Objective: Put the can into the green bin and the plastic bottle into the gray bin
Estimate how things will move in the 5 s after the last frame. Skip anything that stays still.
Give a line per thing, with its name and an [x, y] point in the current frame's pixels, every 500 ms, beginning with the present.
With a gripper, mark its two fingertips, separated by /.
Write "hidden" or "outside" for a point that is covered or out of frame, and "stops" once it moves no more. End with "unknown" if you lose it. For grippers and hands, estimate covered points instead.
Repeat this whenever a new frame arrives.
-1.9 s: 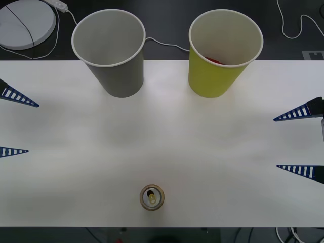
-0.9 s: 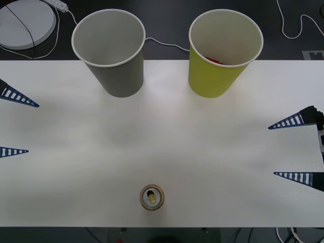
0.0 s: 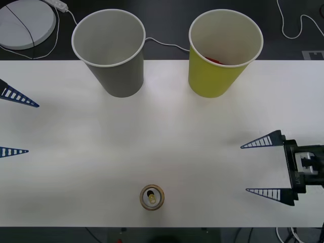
gold and red Coca-Cola can: [152, 197] [152, 197] [152, 197] [152, 197] [152, 197] [152, 197] [152, 196] [151, 195] [158, 187] [176, 170] [208, 151]
robot's right gripper: [248, 189]/[242, 150] [225, 200]/[221, 161] [203, 207]/[201, 169] [181, 210]/[181, 172] [161, 213]/[163, 176] [147, 216]/[150, 179] [141, 213]/[144, 184] [141, 203]/[142, 194] [147, 194]/[148, 185] [168, 178]/[169, 169] [199, 158]/[201, 149]

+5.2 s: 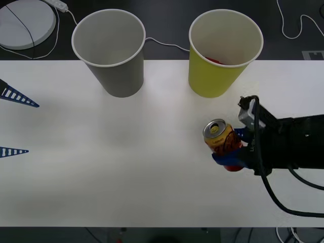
gold and red Coca-Cola can: [224, 145] [259, 122] [281, 85] [276, 45] [256, 22] [239, 17] hidden hidden hidden hidden hidden
robot's right gripper: [215, 150]/[218, 142] [248, 128]/[252, 120] [272, 94]/[276, 86] [261, 55]/[265, 49] [243, 32]/[248, 27] [229, 27]/[234, 21] [220, 31]/[235, 12] [226, 31]/[244, 7] [243, 41]/[255, 12] [269, 78]/[266, 40] [284, 114]/[275, 72]

